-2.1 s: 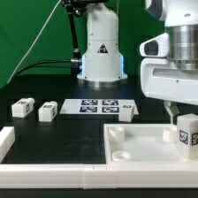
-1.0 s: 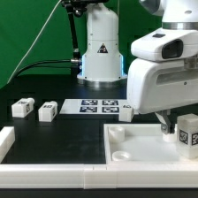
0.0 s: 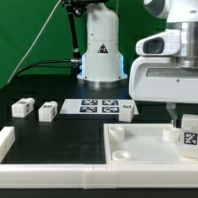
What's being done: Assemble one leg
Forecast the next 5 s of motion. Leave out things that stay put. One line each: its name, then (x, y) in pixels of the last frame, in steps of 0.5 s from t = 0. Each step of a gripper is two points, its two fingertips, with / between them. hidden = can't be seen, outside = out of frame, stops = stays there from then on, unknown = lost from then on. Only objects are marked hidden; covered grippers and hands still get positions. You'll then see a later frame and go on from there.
gripper: (182, 128)/outside (185, 127)/outside (179, 125)/outside (171, 128)/outside (171, 131)/outside (173, 133)/outside (179, 131)/(194, 128) (181, 128)/outside (184, 127)/(196, 132) (175, 126)/outside (168, 130)/outside

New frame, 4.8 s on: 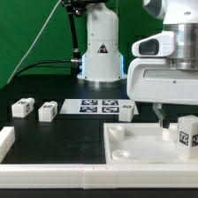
white table leg with tags: (190, 137) (190, 137) (189, 137) (189, 138) (190, 138) (190, 138) (190, 138) (190, 138) (190, 138) (186, 138) (186, 138)
gripper: (169, 128)/outside (172, 131)/outside (174, 132)/outside (181, 129)/outside (181, 127)/outside (184, 126)/(196, 131) (174, 126)/outside (173, 129)/outside (171, 131)/outside (180, 130)/(196, 128) (178, 127)/(196, 129)

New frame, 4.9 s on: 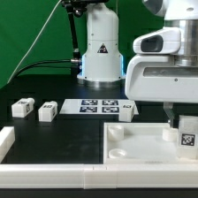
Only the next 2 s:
white table leg with tags: (189, 138) (174, 138) (172, 137) stops
white square tabletop: (149, 145) (140, 141) (138, 142) stops
gripper: (179, 128)/outside (166, 126)/(183, 130) (155, 123)/(184, 133) (152, 122)/(187, 134) (152, 122)/(187, 134)

